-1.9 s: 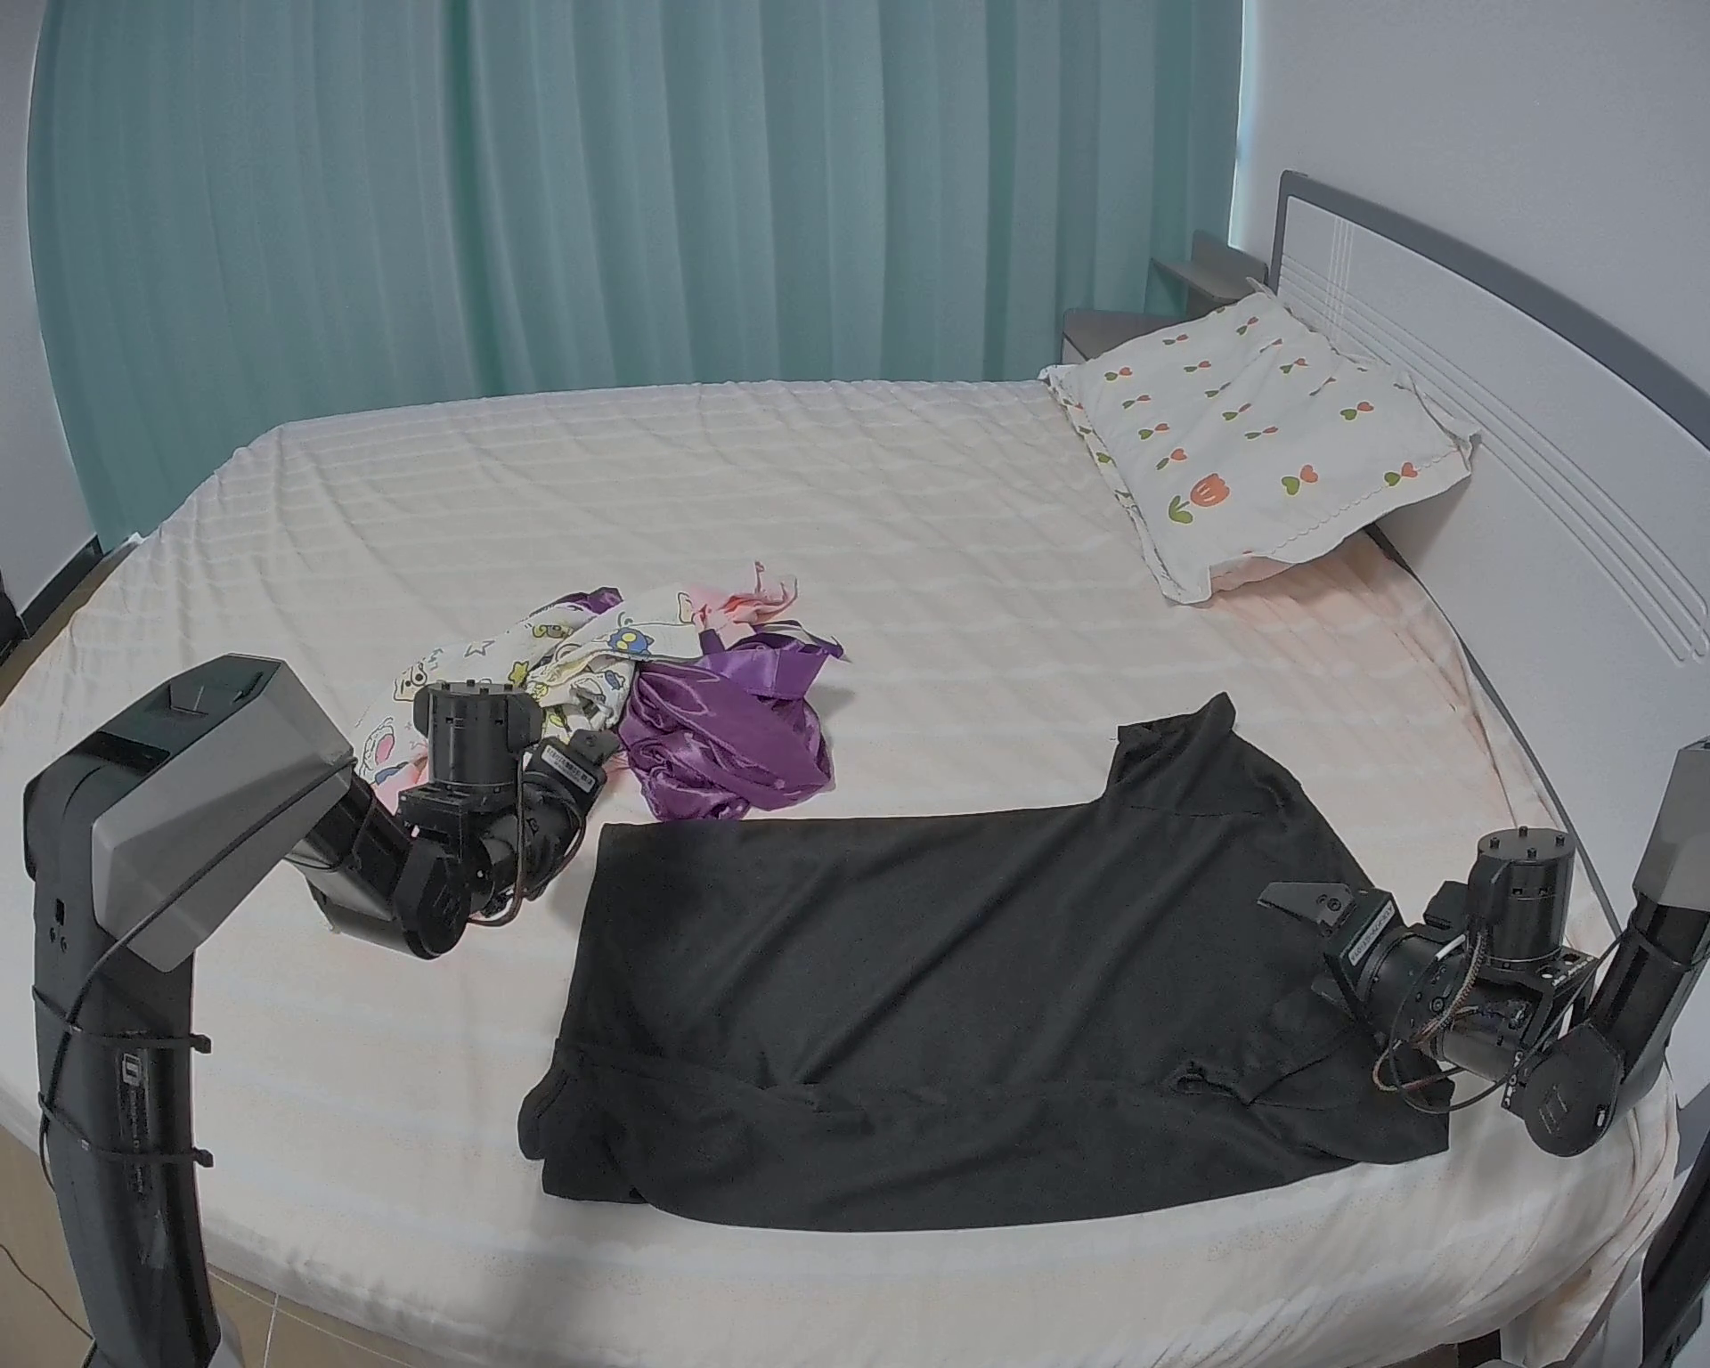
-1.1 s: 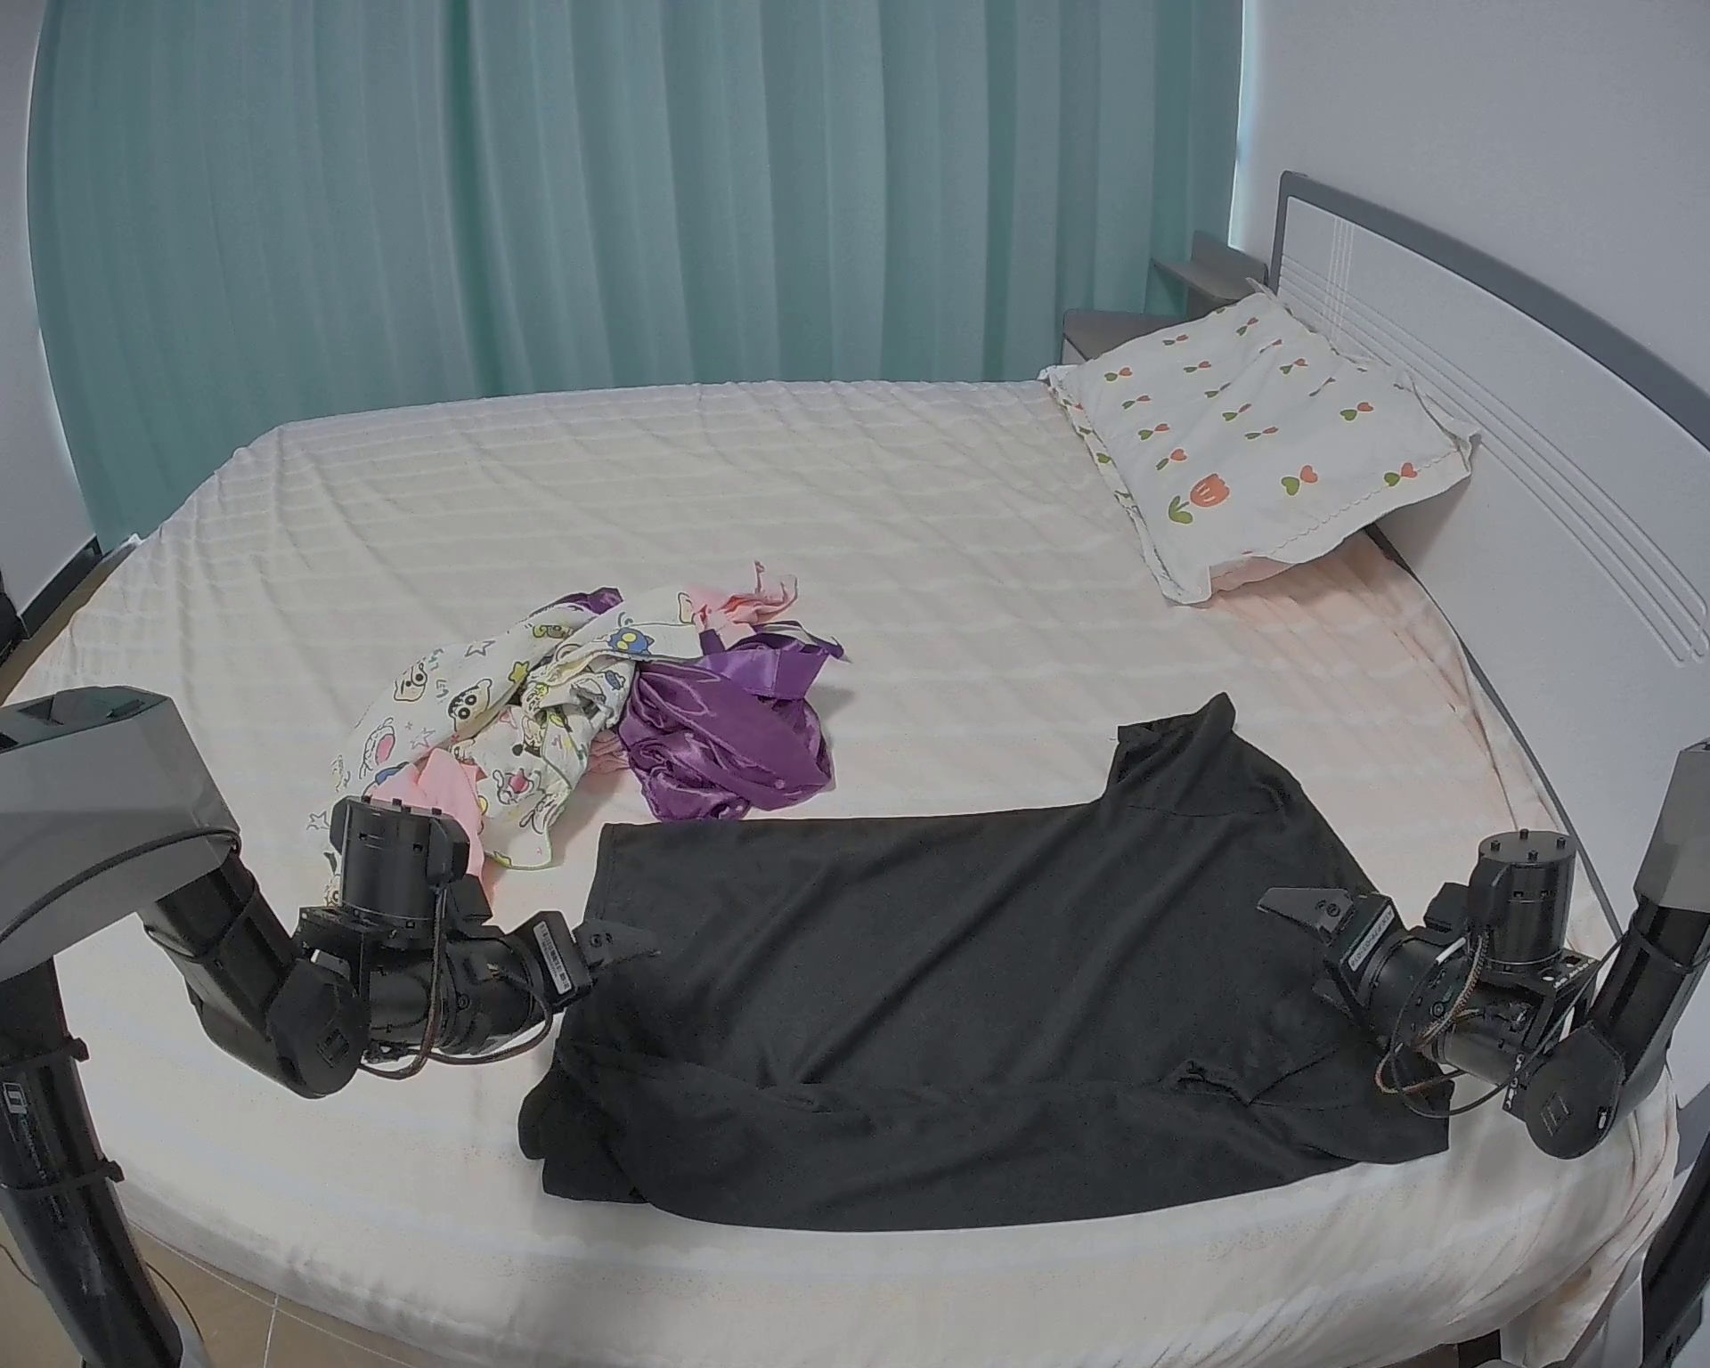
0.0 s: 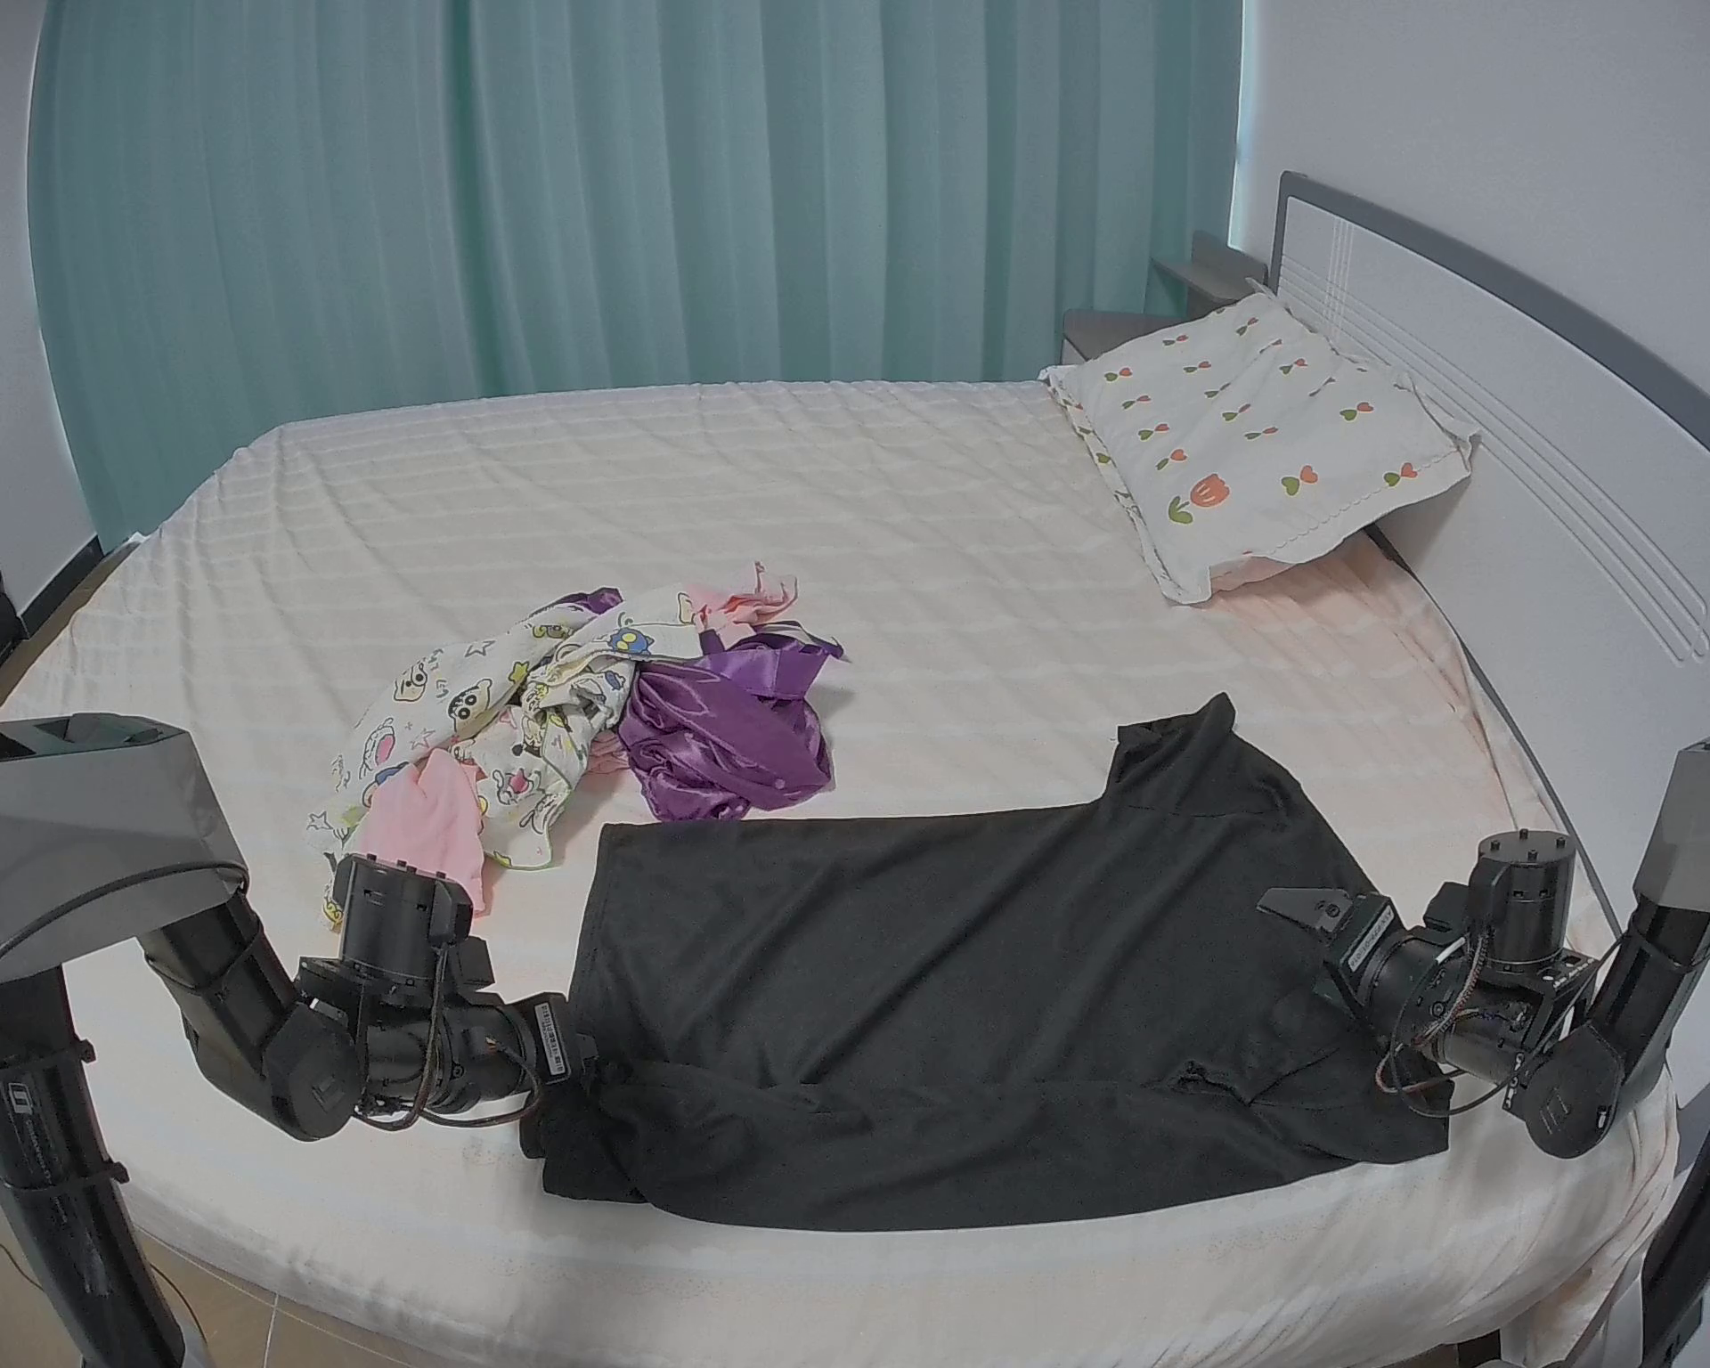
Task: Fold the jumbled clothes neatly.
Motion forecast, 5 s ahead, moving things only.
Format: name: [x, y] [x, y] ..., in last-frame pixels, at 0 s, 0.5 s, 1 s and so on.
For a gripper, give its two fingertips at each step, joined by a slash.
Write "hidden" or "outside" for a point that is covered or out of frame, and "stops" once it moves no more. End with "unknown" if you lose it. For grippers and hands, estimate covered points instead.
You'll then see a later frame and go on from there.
robot's left gripper: [589, 1049]/[595, 1047] [555, 1019]/[561, 1016] [515, 1003]/[520, 1000] [500, 1000]/[505, 996] [496, 1008]/[500, 1004] [504, 1020]/[509, 1016] [506, 1028]/[510, 1024] [507, 1035]/[512, 1031] stops
robot's right gripper: [1268, 899]/[1320, 982] [1286, 890]/[1338, 971] [1331, 918]/[1394, 977] [1317, 961]/[1383, 993] [1330, 940]/[1395, 981] [1308, 936]/[1360, 1022] [1277, 958]/[1327, 1048] [1278, 977]/[1333, 1065] [1276, 999]/[1304, 1044] [1307, 1020]/[1310, 1025] [1316, 1039]/[1319, 1044]

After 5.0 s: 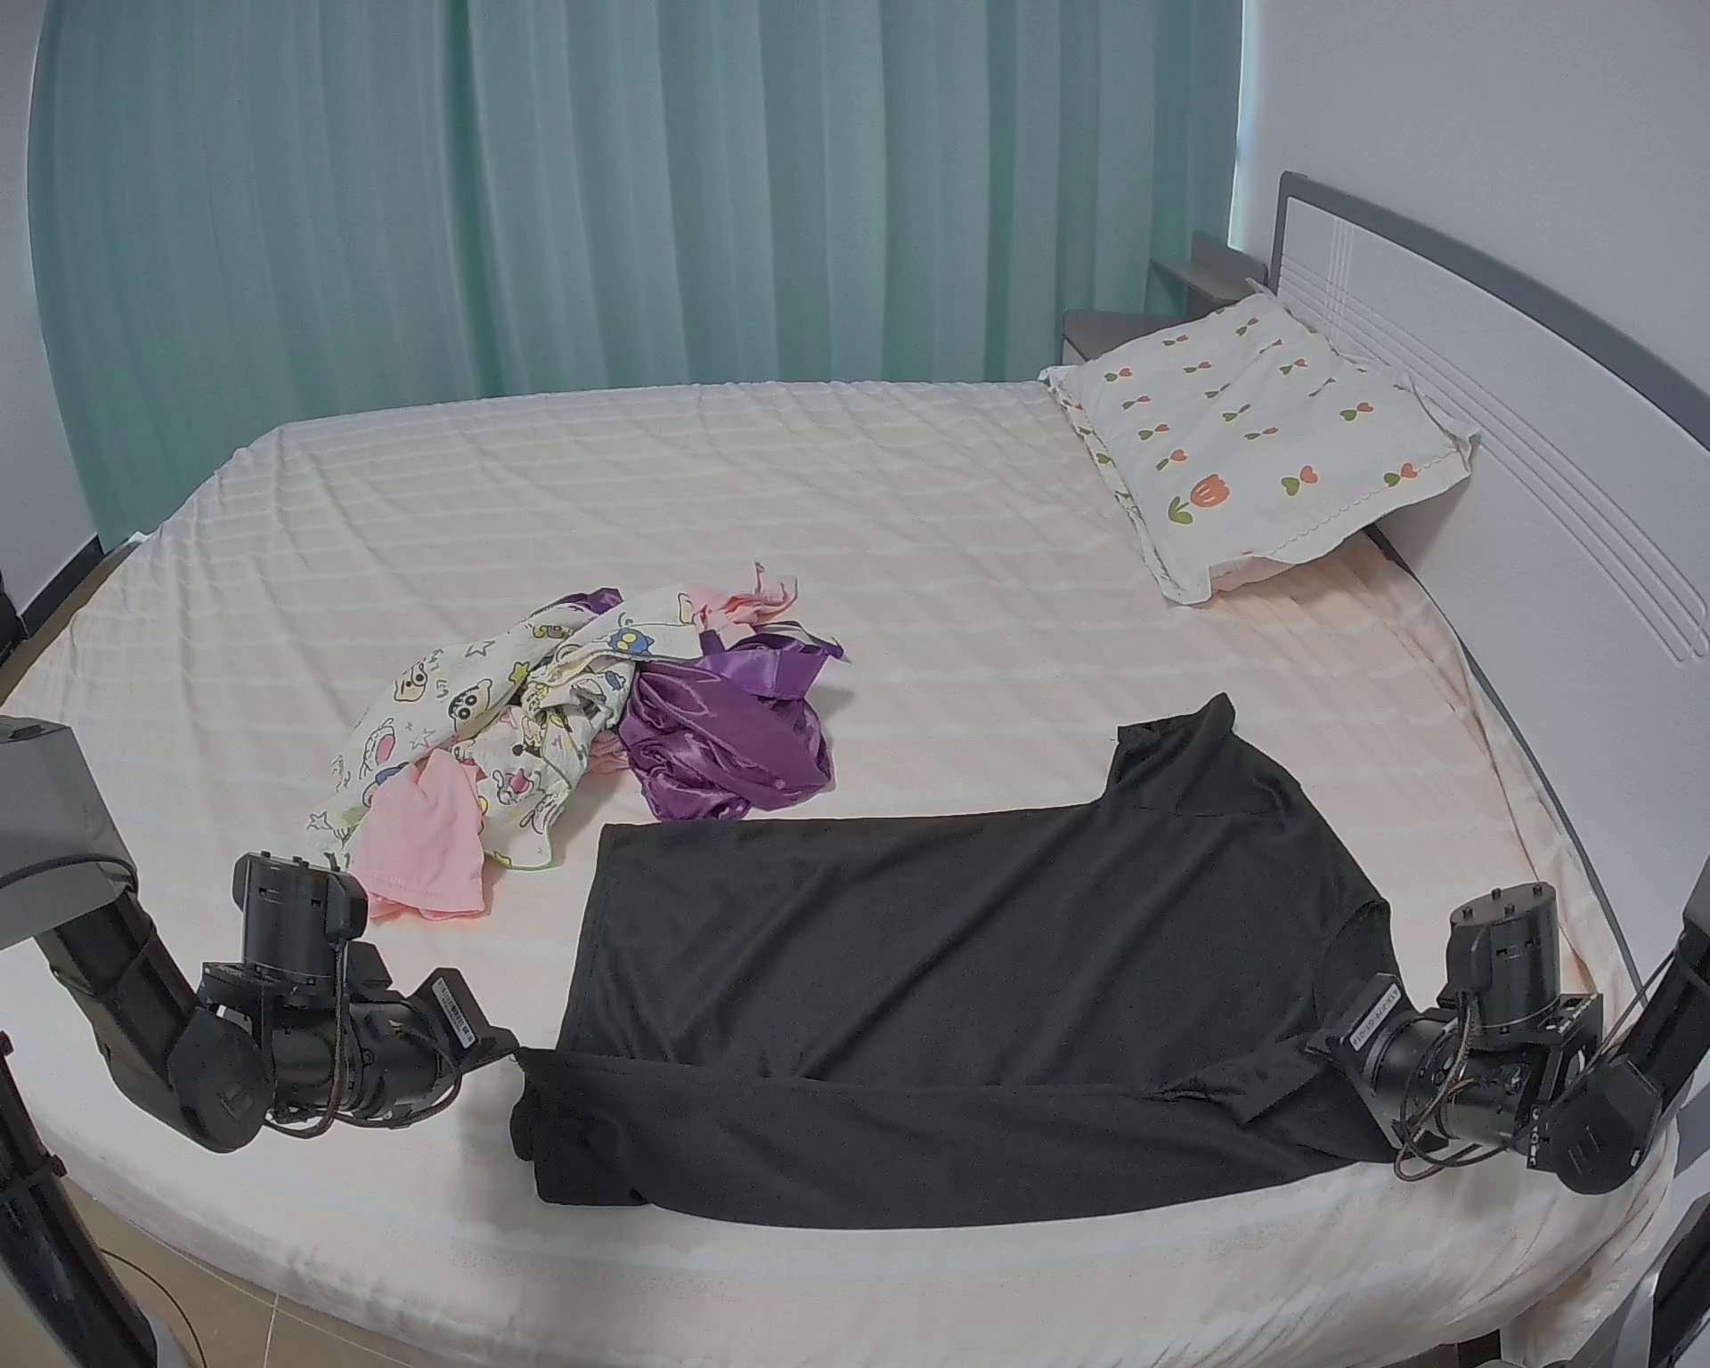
robot's left gripper: [513, 1045]/[517, 1041] [513, 1045]/[517, 1041] [512, 1044]/[516, 1039] [511, 1039]/[516, 1034] [507, 1032]/[511, 1028] [504, 1026]/[509, 1022] [504, 1024]/[509, 1019] stops
robot's right gripper: [1316, 1039]/[1319, 1044] [1324, 1102]/[1327, 1107] [1302, 1129]/[1340, 1167] [1315, 1046]/[1388, 1116] [1302, 975]/[1378, 1009] [1307, 980]/[1369, 1003] [1309, 1011]/[1365, 1027] [1337, 1029]/[1346, 1032] [1365, 1010]/[1368, 1011] [1399, 967]/[1401, 968] [1421, 935]/[1423, 937]

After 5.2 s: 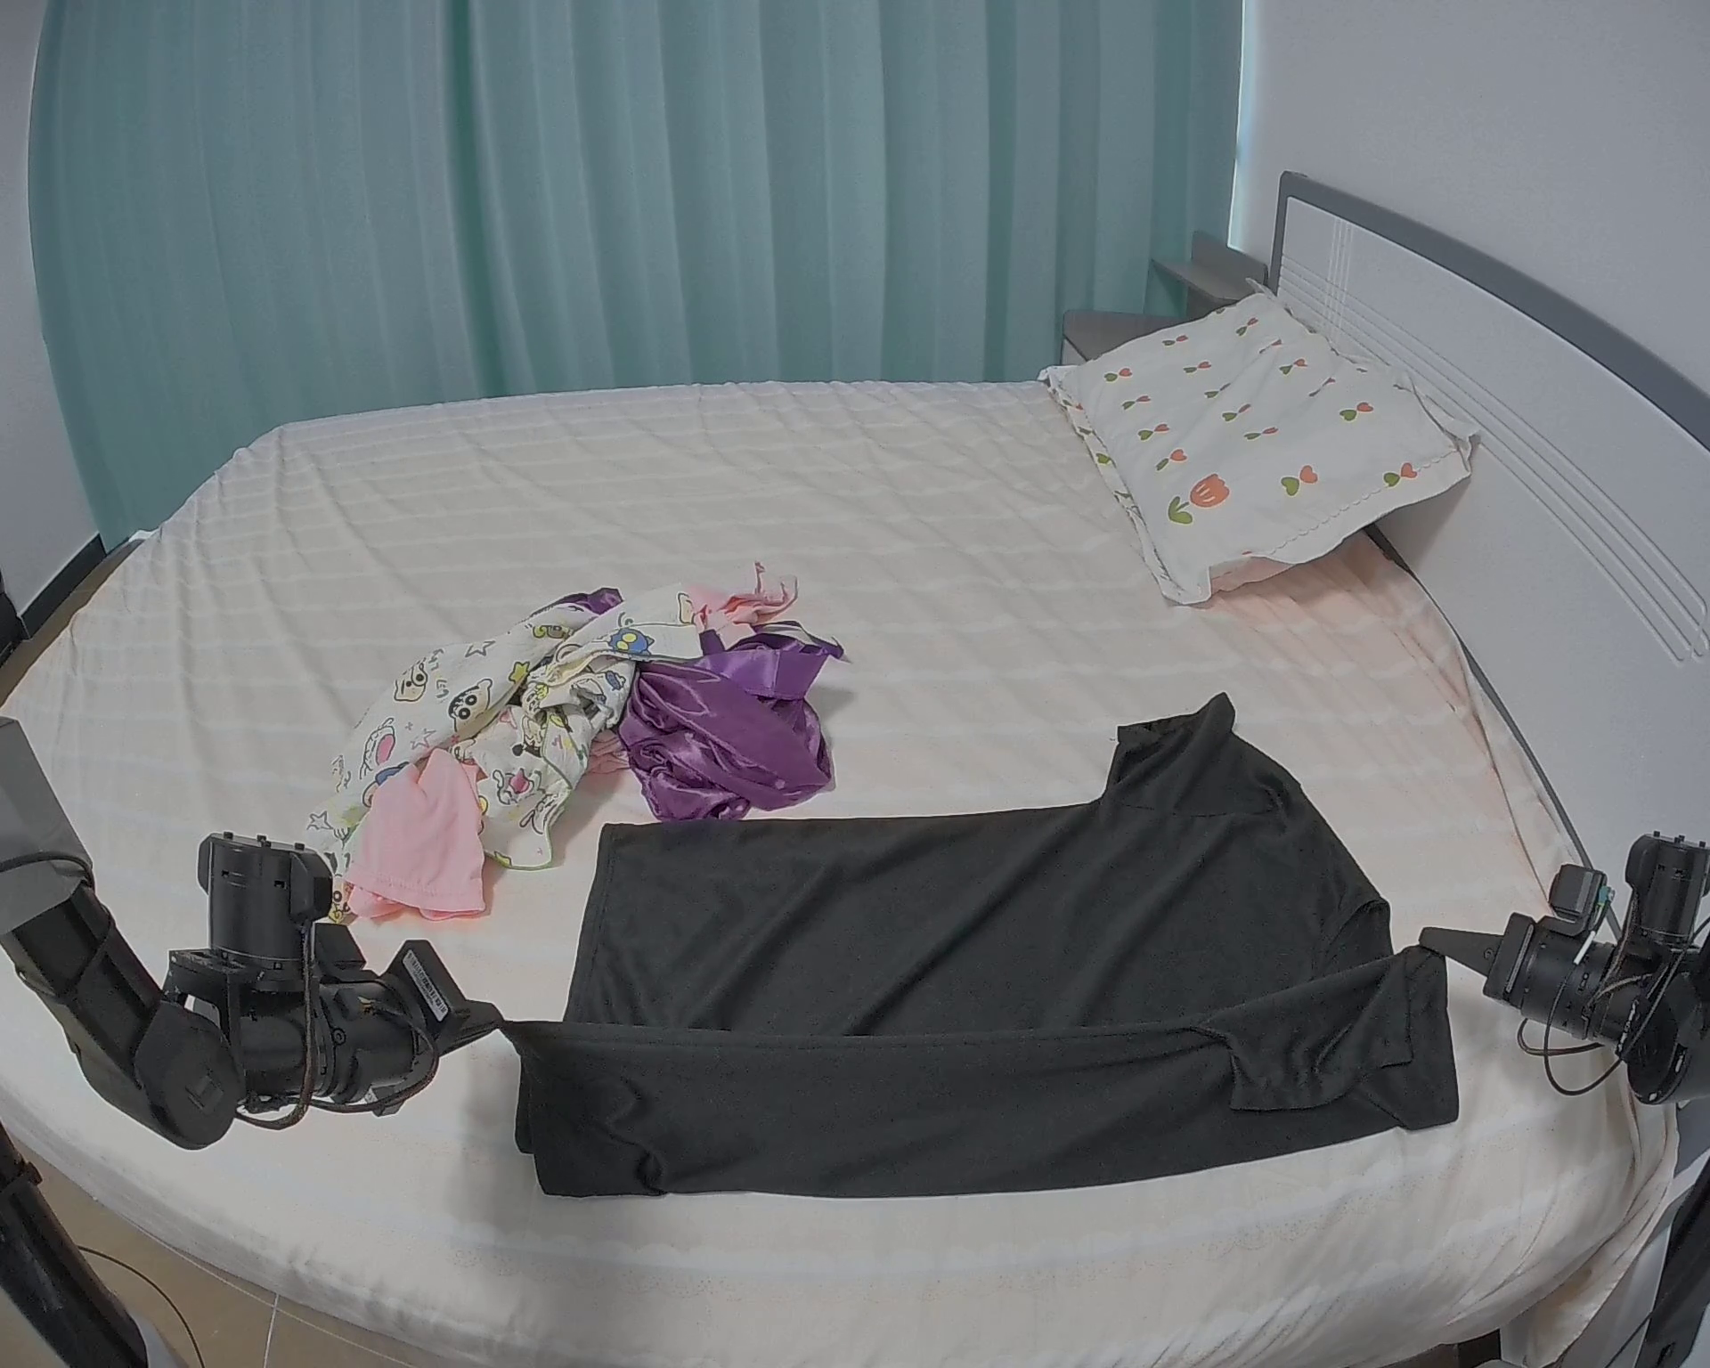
robot's left gripper: [495, 1020]/[500, 1015] [485, 1012]/[489, 1007] [478, 1030]/[482, 1026] [476, 1020]/[480, 1015] [497, 1013]/[501, 1008] [508, 1026]/[512, 1021] [522, 1022]/[526, 1017] [529, 998]/[533, 994] [534, 1022]/[555, 996] [505, 1055]/[572, 973] [469, 1041]/[530, 952]
robot's right gripper: [1427, 932]/[1430, 934] [1433, 938]/[1434, 939] [1447, 935]/[1449, 936] [1424, 932]/[1426, 933] [1398, 945]/[1400, 946] [1392, 934]/[1395, 935] [1391, 936]/[1394, 938] [1385, 945]/[1388, 946] [1376, 949]/[1384, 953] [1365, 920]/[1416, 950] [1376, 872]/[1430, 911]

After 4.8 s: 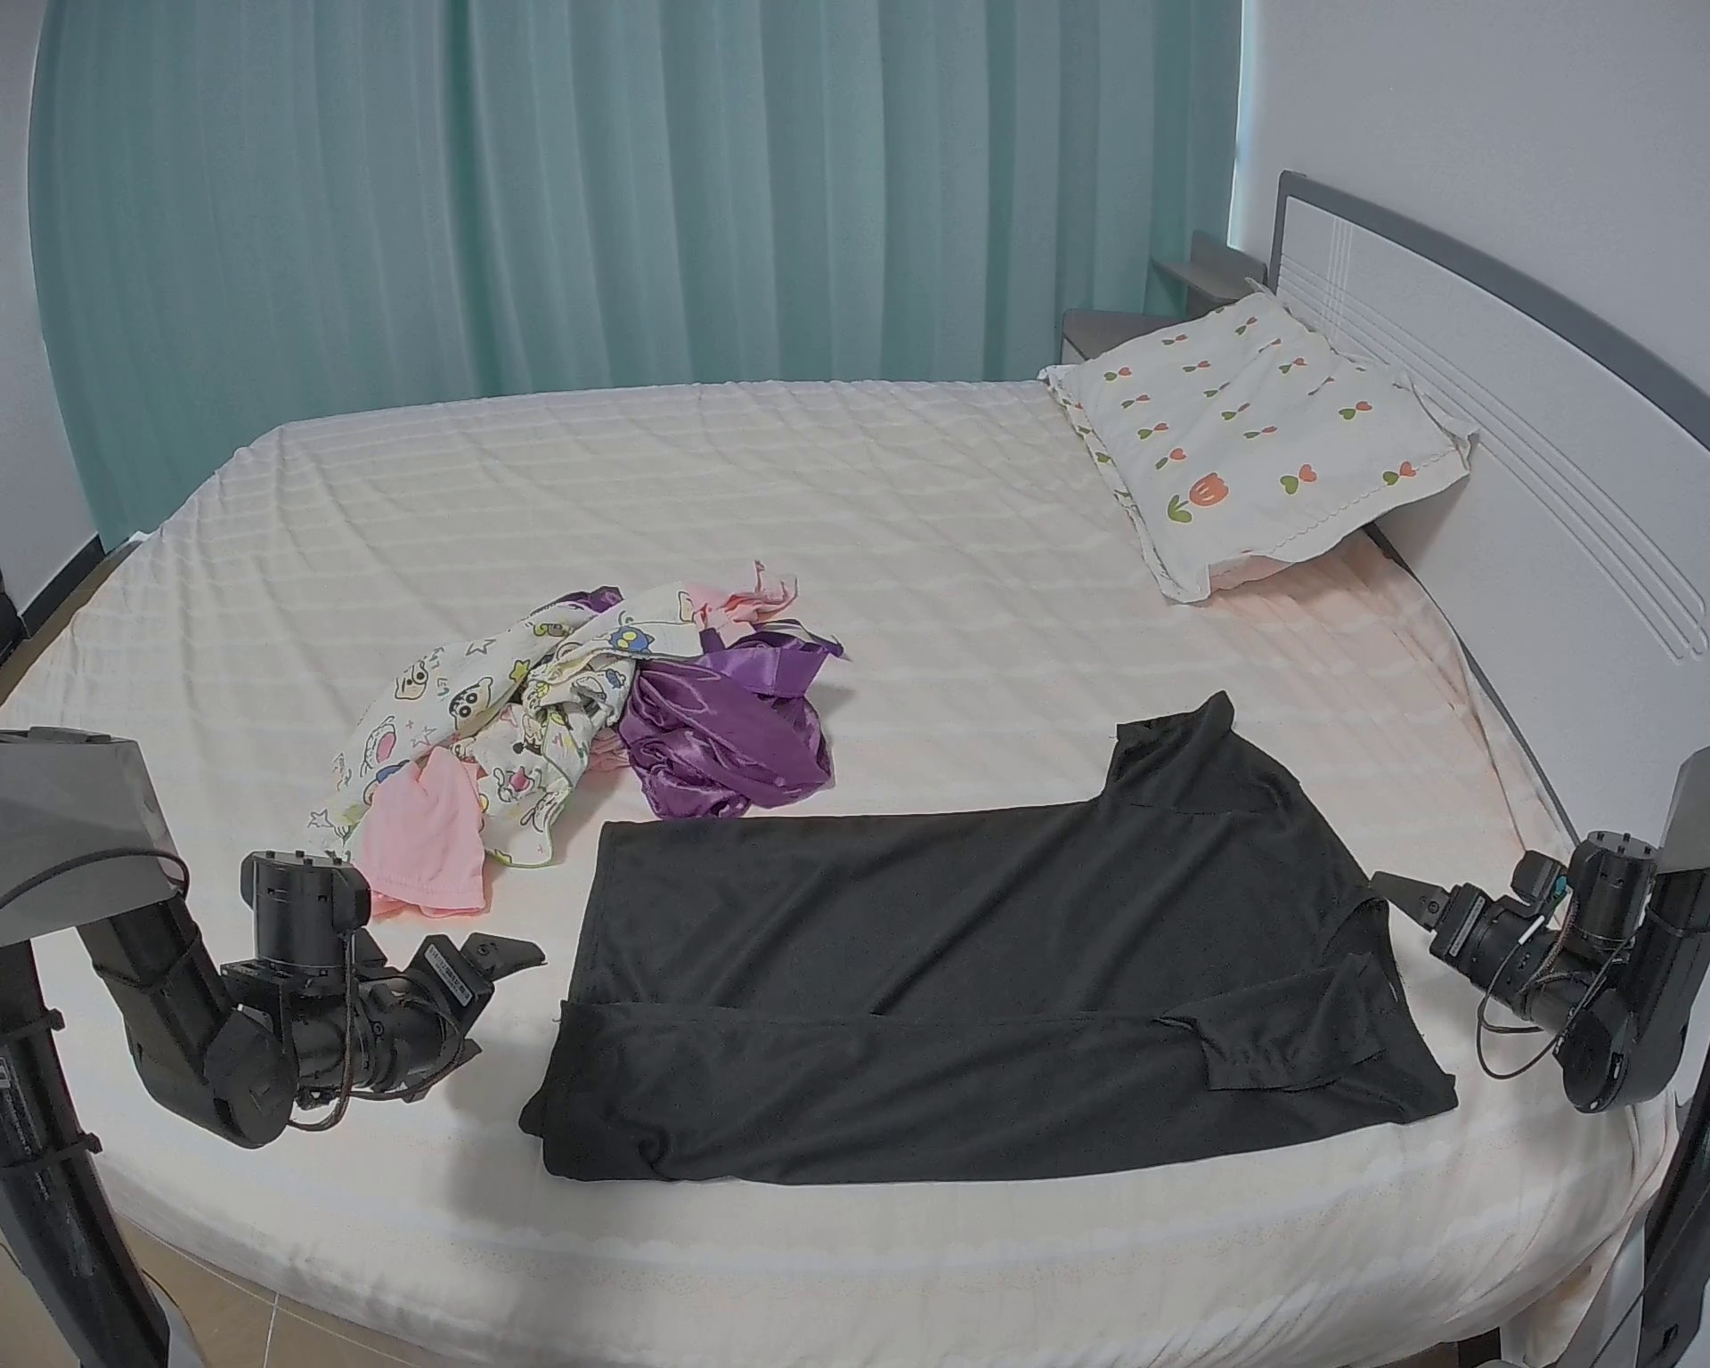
black T-shirt: [999, 981] [1002, 1015] [1002, 1015] [997, 1015] [986, 1015] [957, 1024] [943, 1022] [943, 986] [943, 965] [965, 962] [972, 990]
robot's left gripper: [478, 1044]/[541, 956] [467, 1040]/[528, 951] [473, 1023]/[535, 933] [520, 970]/[585, 881] [549, 1020]/[618, 932] [535, 987]/[604, 897] [485, 929]/[565, 850] [479, 959]/[559, 881] [476, 917]/[555, 836] stops
robot's right gripper: [1379, 877]/[1432, 916] [1373, 871]/[1427, 910] [1368, 875]/[1423, 913] [1366, 883]/[1421, 921] [1356, 885]/[1412, 922] stops

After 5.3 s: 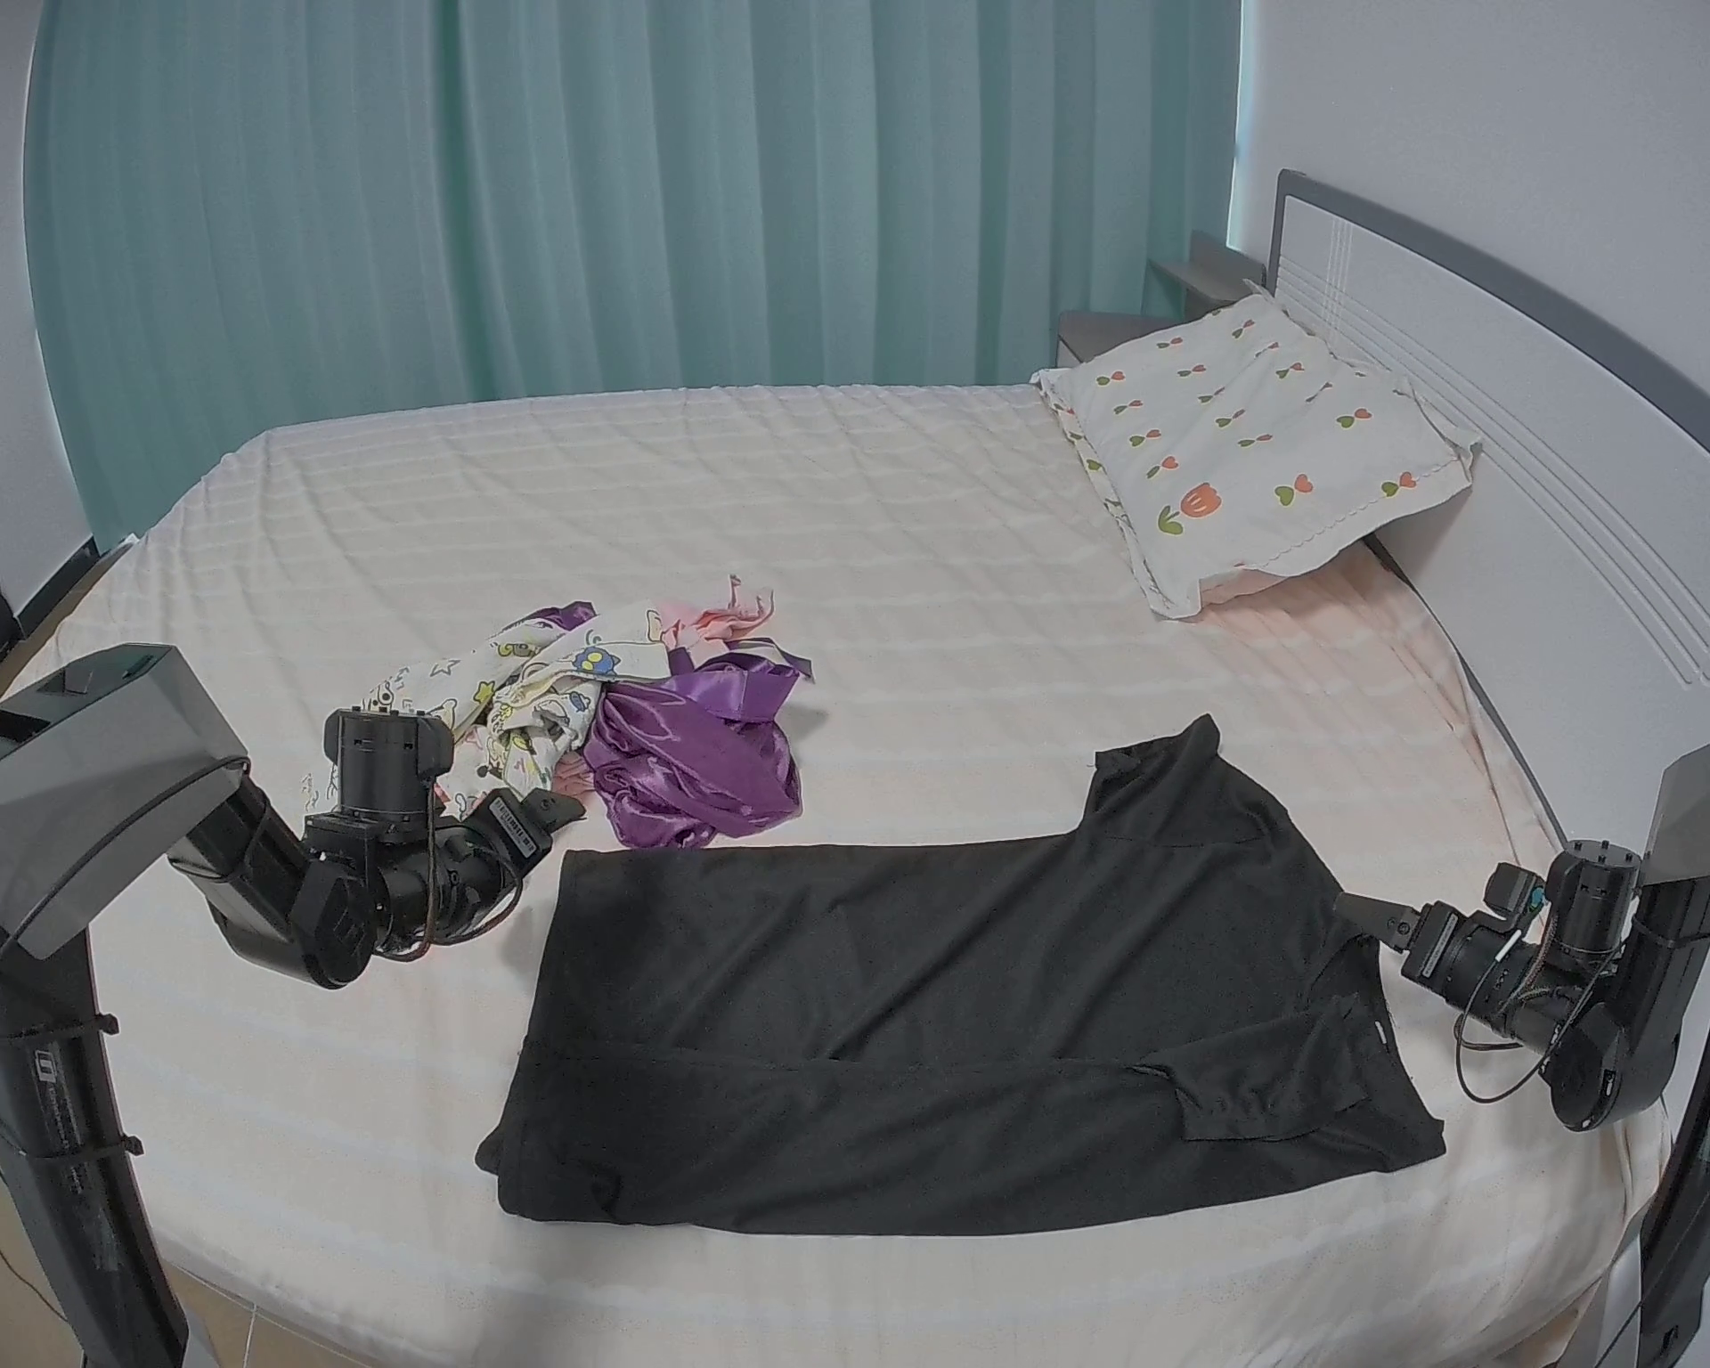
black T-shirt: [975, 1021] [975, 1021] [975, 1021] [975, 1018] [972, 1017] [968, 1016] [965, 1015] [965, 1010] [956, 988] [954, 979] [956, 1006]
robot's left gripper: [503, 891]/[582, 813] [534, 900]/[623, 846] [559, 877]/[622, 838] [573, 854]/[577, 851] [538, 848]/[543, 845] [526, 837]/[531, 833] [526, 835]/[531, 831] [524, 829]/[529, 825] [508, 809]/[514, 805] [497, 790]/[502, 786] [493, 837]/[498, 833]
robot's right gripper: [1344, 898]/[1401, 933] [1343, 900]/[1400, 934] [1340, 903]/[1397, 938] [1308, 880]/[1368, 917] [1244, 746]/[1316, 781] [1205, 765]/[1276, 788] [1227, 784]/[1263, 801] [1275, 773]/[1278, 775] [1328, 715]/[1331, 717] [1357, 719]/[1360, 721] [1379, 761]/[1381, 764]

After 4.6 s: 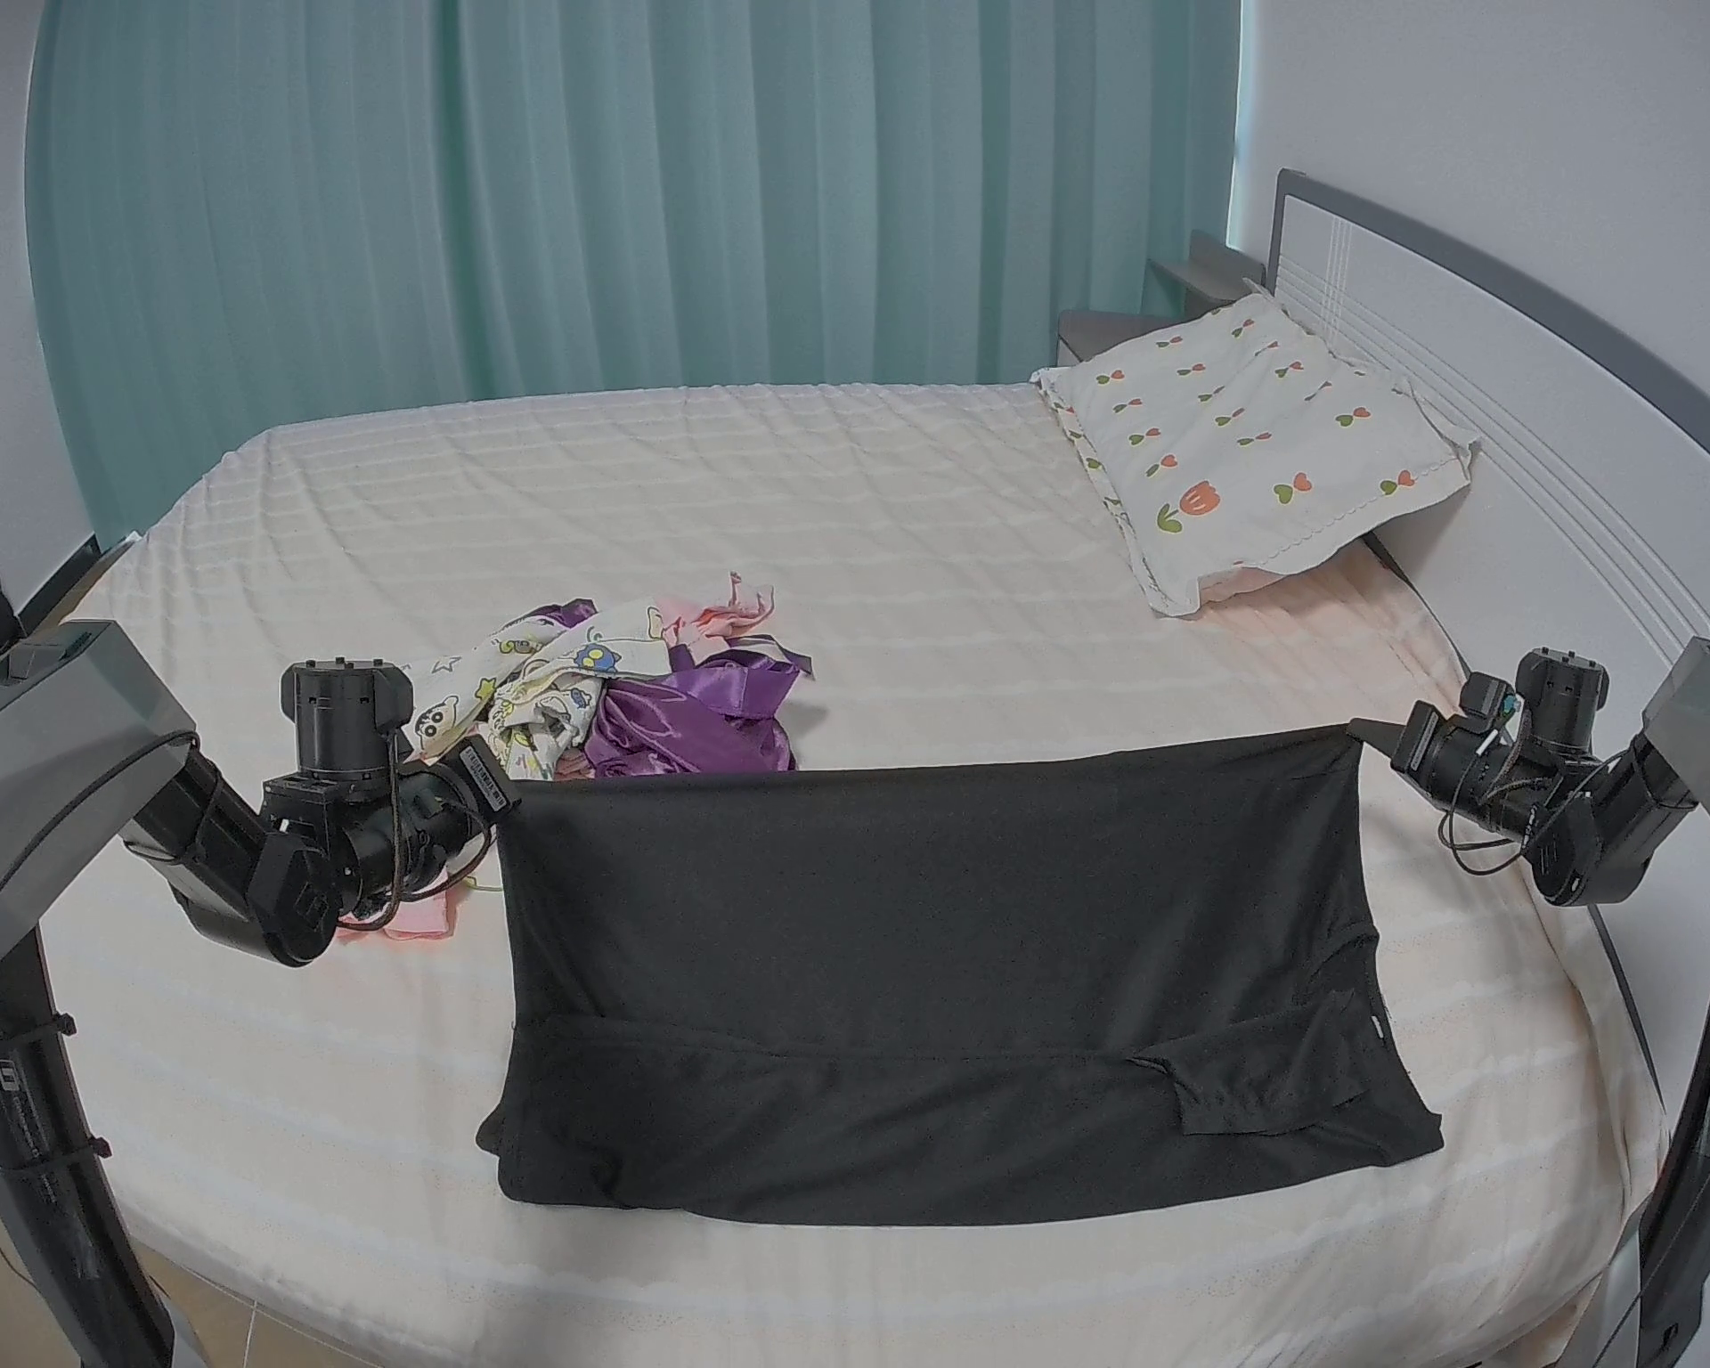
black T-shirt: [954, 978] [957, 1013] [967, 1061] [967, 1063] [967, 1062] [967, 1061] [966, 1031] [963, 980] stops
robot's left gripper: [497, 790]/[502, 787] [491, 851]/[496, 848] [483, 924]/[488, 921] [488, 988]/[493, 984] [481, 1031]/[508, 1014] [443, 1040]/[518, 965] [453, 1082]/[513, 992] [458, 1096]/[513, 1002] [472, 1114]/[525, 1019] stops
robot's right gripper: [1358, 725]/[1361, 727] [1384, 780]/[1387, 782] [1388, 894]/[1391, 895] [1373, 975]/[1376, 976] [1351, 1009]/[1376, 1016] [1368, 909]/[1404, 948] [1320, 874]/[1365, 928] [1324, 846]/[1371, 924] [1265, 930]/[1297, 1032] [1250, 942]/[1282, 1045] [1232, 932]/[1264, 1033]

